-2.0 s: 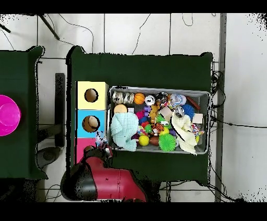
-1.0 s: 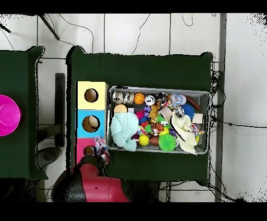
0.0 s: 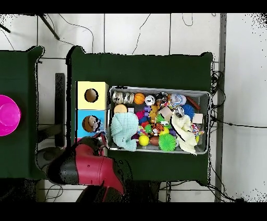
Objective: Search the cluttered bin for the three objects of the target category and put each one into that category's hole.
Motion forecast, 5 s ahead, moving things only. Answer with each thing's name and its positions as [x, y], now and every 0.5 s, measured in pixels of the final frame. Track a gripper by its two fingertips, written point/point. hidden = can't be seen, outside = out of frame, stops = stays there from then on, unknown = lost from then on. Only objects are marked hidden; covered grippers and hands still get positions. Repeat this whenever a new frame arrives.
small crushed clear plastic bottle: [98, 128] [93, 122] [89, 116] [87, 112] [90, 110] [96, 110] [97, 115] [94, 117] [91, 118] stops
gripper: [102, 132]/[102, 132] [96, 125]/[97, 125] [89, 119]/[89, 119] [88, 116]/[88, 116] [91, 112]/[91, 112] [99, 112]/[99, 112] [99, 119]/[99, 119] [95, 121]/[96, 121] [93, 122]/[93, 122] stops

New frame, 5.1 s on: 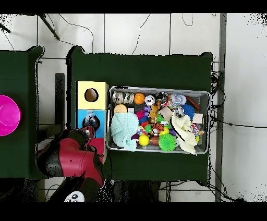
small crushed clear plastic bottle: [90, 119] [91, 122] [91, 123] [91, 123] [91, 123] [92, 124] [92, 124] [92, 124] [92, 123] stops
gripper: [92, 123]/[92, 123] [97, 124]/[97, 124] [97, 123]/[97, 123] [97, 124]/[97, 124] [97, 124]/[97, 124] [95, 122]/[101, 121] [95, 122]/[101, 122] [92, 125]/[99, 124] [87, 131]/[96, 130] [94, 134]/[103, 133] [116, 131]/[124, 131]

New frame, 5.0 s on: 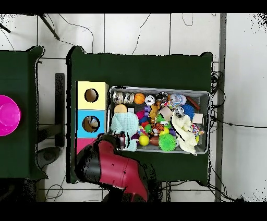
gripper: [117, 131]/[126, 131] [123, 132]/[132, 132] [125, 132]/[134, 132] [126, 132]/[135, 132] [125, 132]/[134, 132] [125, 132]/[133, 132] [129, 131]/[137, 131] [137, 126]/[145, 126] [156, 119]/[164, 119] [163, 115]/[171, 114] [158, 108]/[166, 107]

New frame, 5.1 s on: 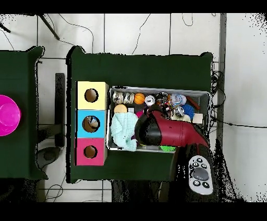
gripper: [158, 105]/[166, 104] [169, 92]/[177, 92] [178, 89]/[187, 88] [173, 90]/[181, 88] [173, 92]/[181, 90] [176, 91]/[184, 89] [173, 92]/[181, 89] [172, 91]/[179, 88] [172, 91]/[179, 89] [171, 91]/[178, 89] [162, 91]/[169, 88]

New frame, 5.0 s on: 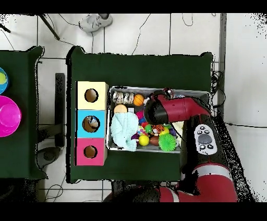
gripper: [162, 91]/[169, 88] [155, 94]/[162, 91] [159, 98]/[166, 95] [167, 103]/[175, 100] [170, 105]/[177, 103] [167, 105]/[174, 102] [172, 104]/[180, 101] [188, 103]/[196, 101] [191, 103]/[199, 101] [182, 101]/[189, 98] [181, 97]/[189, 94]

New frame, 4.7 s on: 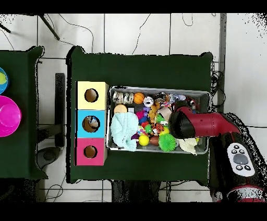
gripper: [181, 99]/[188, 97] [182, 95]/[189, 93] [180, 95]/[188, 92] [176, 101]/[184, 98] [173, 102]/[181, 99] [160, 101]/[168, 98] [161, 100]/[168, 97] [180, 99]/[188, 97] [186, 98]/[194, 96] [184, 98]/[192, 96] [180, 98]/[188, 96]

